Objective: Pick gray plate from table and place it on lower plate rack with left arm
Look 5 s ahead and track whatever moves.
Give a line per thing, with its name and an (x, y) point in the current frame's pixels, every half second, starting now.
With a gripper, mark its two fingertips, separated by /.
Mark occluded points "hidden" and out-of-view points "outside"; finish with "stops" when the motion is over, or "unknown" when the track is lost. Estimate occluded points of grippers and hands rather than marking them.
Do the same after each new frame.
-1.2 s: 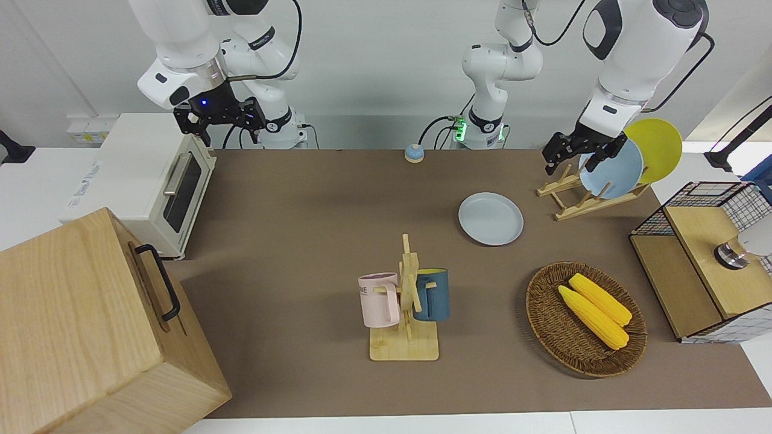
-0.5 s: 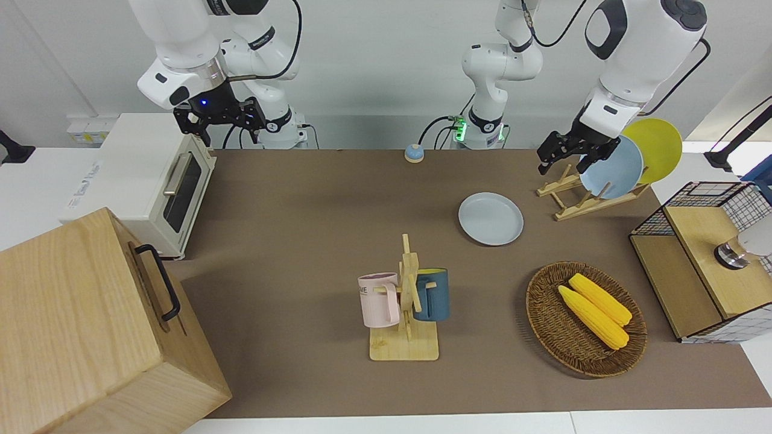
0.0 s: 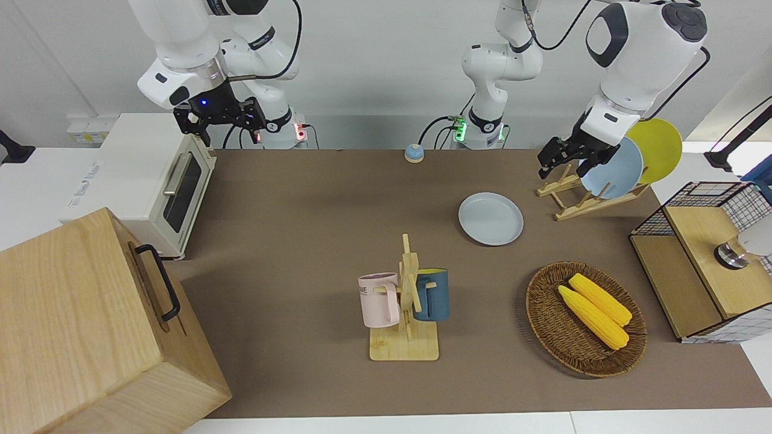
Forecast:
gray plate: (491, 218) (491, 218) (491, 218) (491, 218) (491, 218) (491, 219) (491, 219) (491, 219) (496, 211) (503, 192) (519, 166)
right gripper: (543, 178)/(579, 176) (546, 187)/(582, 184) (532, 201)/(563, 197) (510, 211)/(535, 205) (505, 214)/(526, 209) (509, 215)/(522, 211) (514, 216)/(517, 213) (515, 215)/(519, 212) (522, 203)/(526, 200) (532, 185)/(536, 183) (550, 157)/(554, 156)

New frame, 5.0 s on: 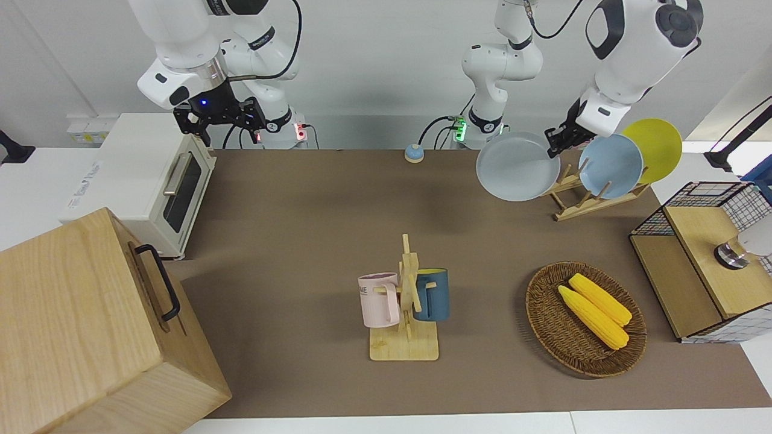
gray plate: (519, 166) (538, 163) (558, 160) (587, 156) (598, 156) (596, 164) (587, 176) (578, 187) stops
right gripper: (550, 157)/(554, 156) (563, 148)/(568, 148) (577, 140)/(581, 141) (599, 135)/(603, 136) (611, 137)/(616, 137) (609, 145)/(613, 145) (600, 155)/(604, 155) (590, 166)/(595, 166) (583, 166)/(597, 164) (575, 165)/(601, 161) (564, 169)/(601, 160)

